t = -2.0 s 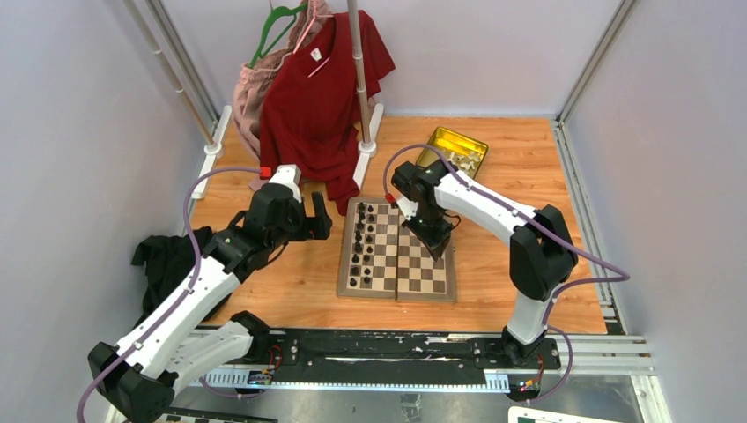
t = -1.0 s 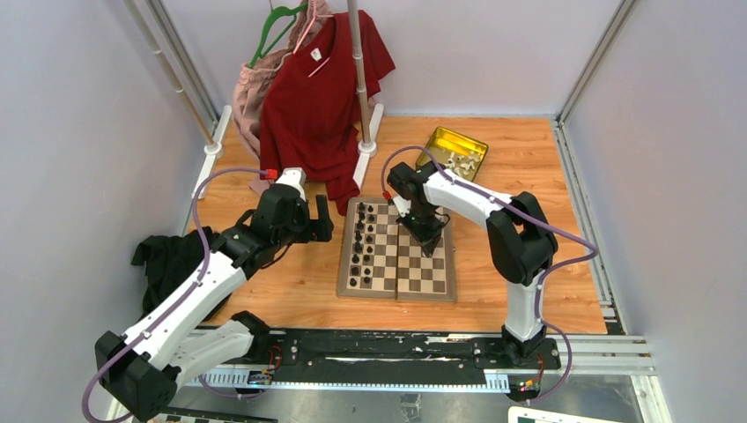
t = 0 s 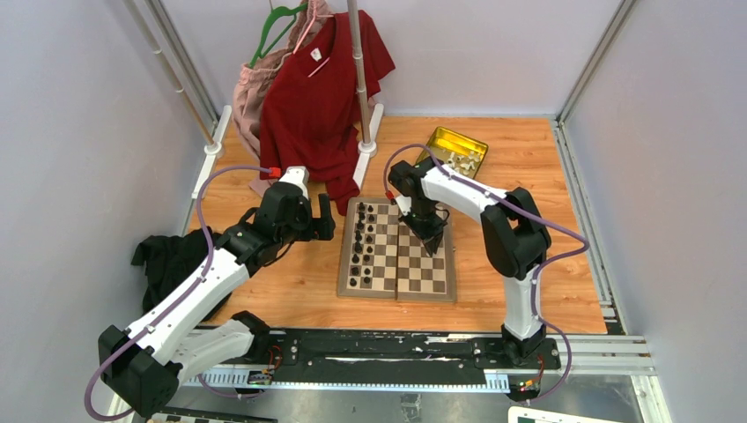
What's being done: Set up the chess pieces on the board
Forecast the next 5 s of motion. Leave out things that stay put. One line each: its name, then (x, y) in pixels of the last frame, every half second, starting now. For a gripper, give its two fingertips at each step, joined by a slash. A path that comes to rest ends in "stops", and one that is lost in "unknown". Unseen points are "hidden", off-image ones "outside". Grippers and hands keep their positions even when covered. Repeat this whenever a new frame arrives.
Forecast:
left gripper: (323, 195)/(333, 224) (324, 195)/(334, 224) (328, 192)/(336, 223) (332, 189)/(338, 221) (336, 186)/(341, 220) (340, 183)/(343, 218) (344, 180)/(345, 217) (348, 177)/(347, 215) stops
right gripper: (430, 256)/(435, 254) (427, 255)/(434, 252) (432, 239)/(439, 238) (436, 224)/(444, 223) (441, 209)/(449, 209) (445, 193)/(454, 194) (450, 178)/(459, 179) (454, 163)/(464, 165) (455, 158)/(466, 161) stops

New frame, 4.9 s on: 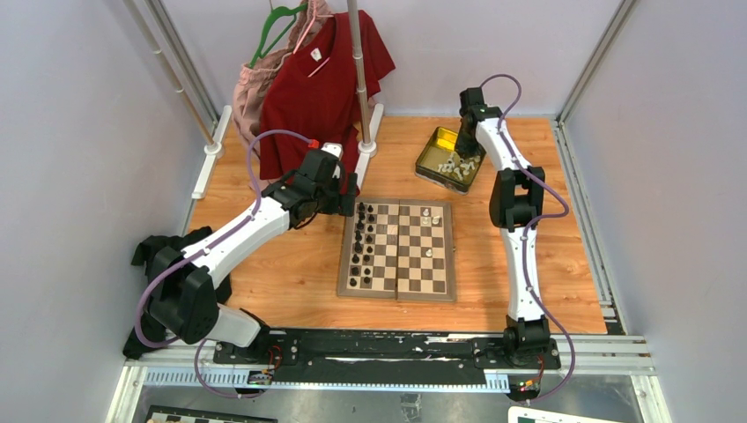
left gripper: (353, 175)/(351, 214) (350, 175)/(349, 215) (349, 176)/(348, 215) (350, 177)/(349, 216) (352, 178)/(349, 217) (353, 179)/(350, 218) (354, 180)/(351, 219) (355, 181)/(351, 220) (359, 178)/(358, 217) (364, 174)/(364, 214) (369, 169)/(374, 209)
right gripper: (459, 158)/(468, 160) (459, 154)/(468, 156) (458, 152)/(468, 155) (458, 154)/(467, 156) (457, 155)/(467, 157) (457, 156)/(466, 158) (456, 158)/(465, 159) (455, 159)/(465, 160) (452, 156)/(462, 158) (450, 153)/(460, 155) (443, 153)/(452, 155)

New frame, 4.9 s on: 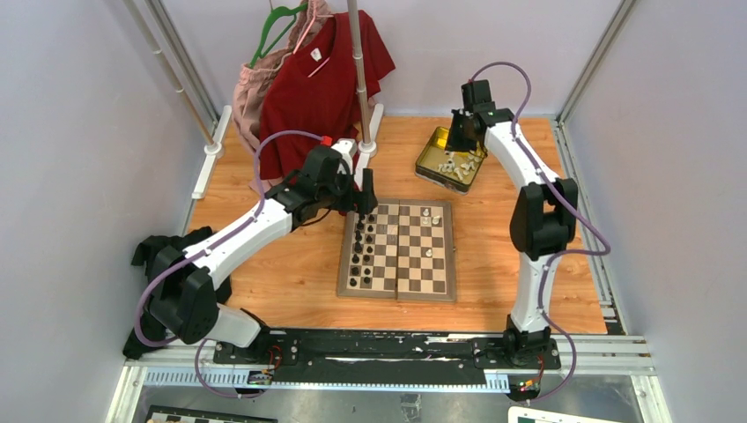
left gripper: (368, 171)/(370, 211) (380, 156)/(400, 191) (382, 149)/(408, 182) (382, 145)/(409, 177) (382, 145)/(410, 176) (382, 148)/(410, 180) (402, 178)/(406, 184) (402, 180)/(403, 185) (399, 183)/(400, 188) (396, 185)/(396, 189) (390, 179)/(390, 184)
right gripper: (447, 151)/(458, 153) (417, 163)/(422, 169) (406, 166)/(410, 172) (400, 166)/(405, 173) (398, 167)/(403, 173) (398, 170)/(402, 175) (398, 174)/(402, 179) (397, 174)/(400, 179) (395, 176)/(398, 181) (393, 179)/(397, 183) (392, 192)/(396, 198)

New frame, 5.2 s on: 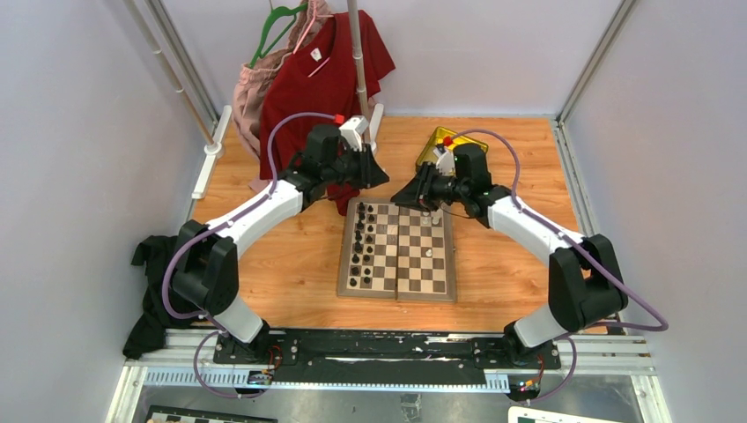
left gripper: (388, 176)/(388, 181) (390, 195)/(388, 200) (392, 207)/(388, 212) (393, 209)/(388, 213) (393, 210)/(388, 214) (393, 211)/(388, 216) (394, 212)/(389, 217) stops
right gripper: (391, 199)/(396, 204) (403, 194)/(407, 199) (409, 191)/(414, 196) (409, 192)/(414, 197) (409, 194)/(413, 198) (408, 195)/(413, 200) (408, 196)/(413, 201) stops

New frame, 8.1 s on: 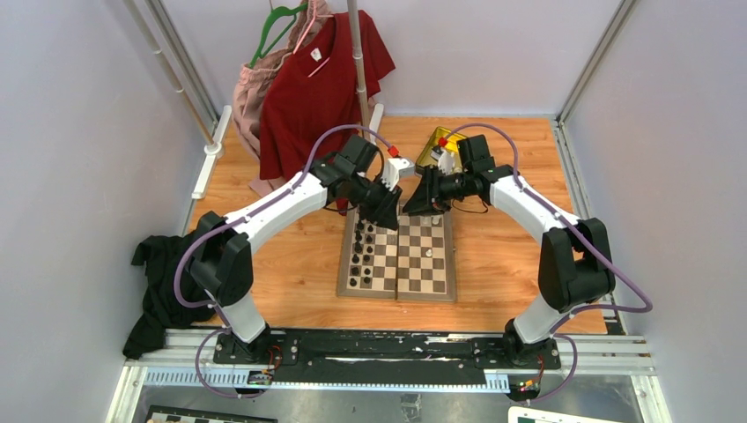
left gripper: (397, 226)/(391, 229) (397, 222)/(391, 229) (398, 218)/(392, 228) (399, 215)/(392, 228) (400, 211)/(392, 228) (400, 208)/(393, 227) (401, 204)/(393, 227) (402, 201)/(393, 227) (402, 197)/(394, 226) (403, 194)/(394, 226) (404, 190)/(394, 226)

